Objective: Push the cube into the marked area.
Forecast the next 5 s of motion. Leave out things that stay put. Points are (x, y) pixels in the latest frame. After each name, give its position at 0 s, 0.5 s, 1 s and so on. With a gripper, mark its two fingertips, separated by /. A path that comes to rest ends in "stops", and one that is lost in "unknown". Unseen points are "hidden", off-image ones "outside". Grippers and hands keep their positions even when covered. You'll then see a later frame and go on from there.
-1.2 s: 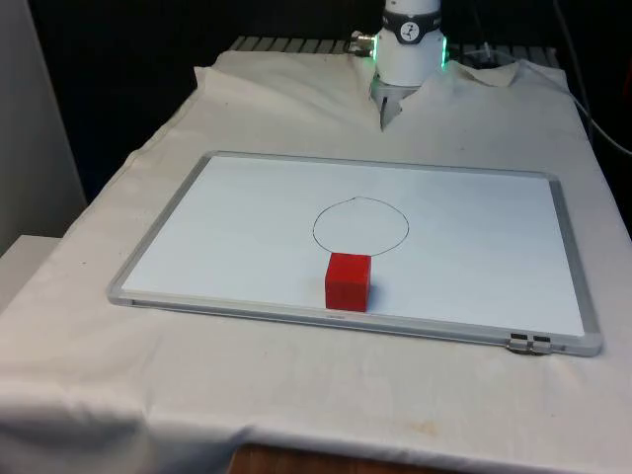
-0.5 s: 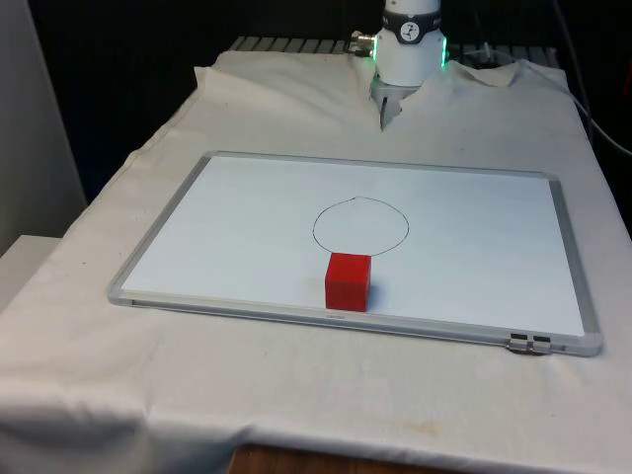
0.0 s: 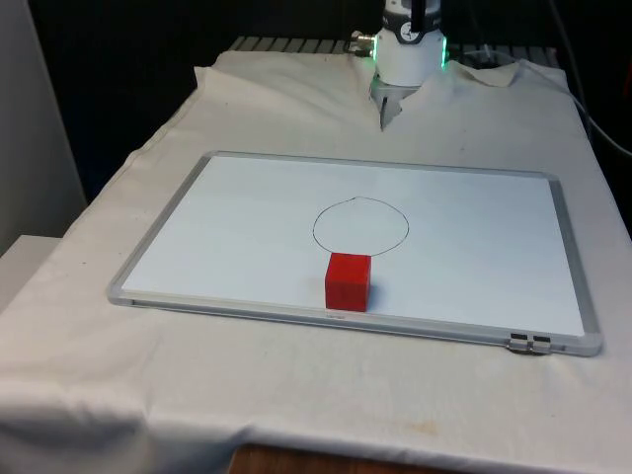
red cube: (348, 281) (348, 281) (348, 281) (348, 281) (348, 281) (348, 281) (348, 280) (347, 274) (348, 260) (357, 248) (363, 237)
black robot gripper: (415, 31)/(422, 31) (415, 81)/(422, 81) (405, 130)/(412, 130) (381, 178)/(388, 178) (355, 235)/(362, 235) (350, 260)/(357, 260) (345, 286)/(352, 286) (337, 292)/(344, 293) (329, 273)/(336, 274) (339, 265)/(346, 266) (347, 256)/(354, 256)

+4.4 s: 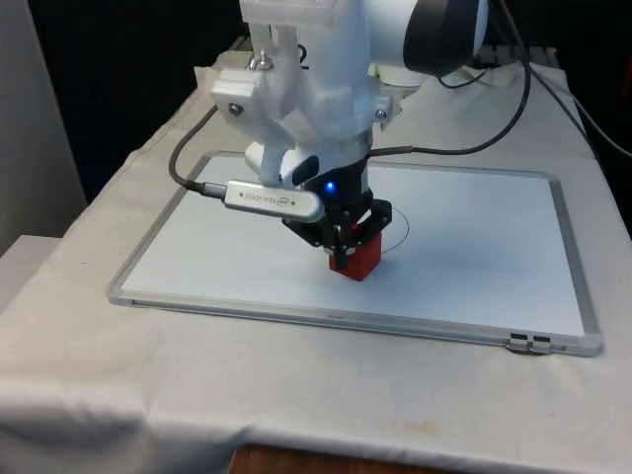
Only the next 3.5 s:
red cube: (355, 251) (362, 239) (368, 227) (372, 220) stops
black robot gripper: (338, 267)/(345, 268) (346, 258)/(353, 258) (354, 248)/(361, 248) (357, 242)/(364, 242) (356, 237)/(362, 237) (357, 226)/(363, 226) (358, 212)/(364, 212) (358, 202)/(365, 202)

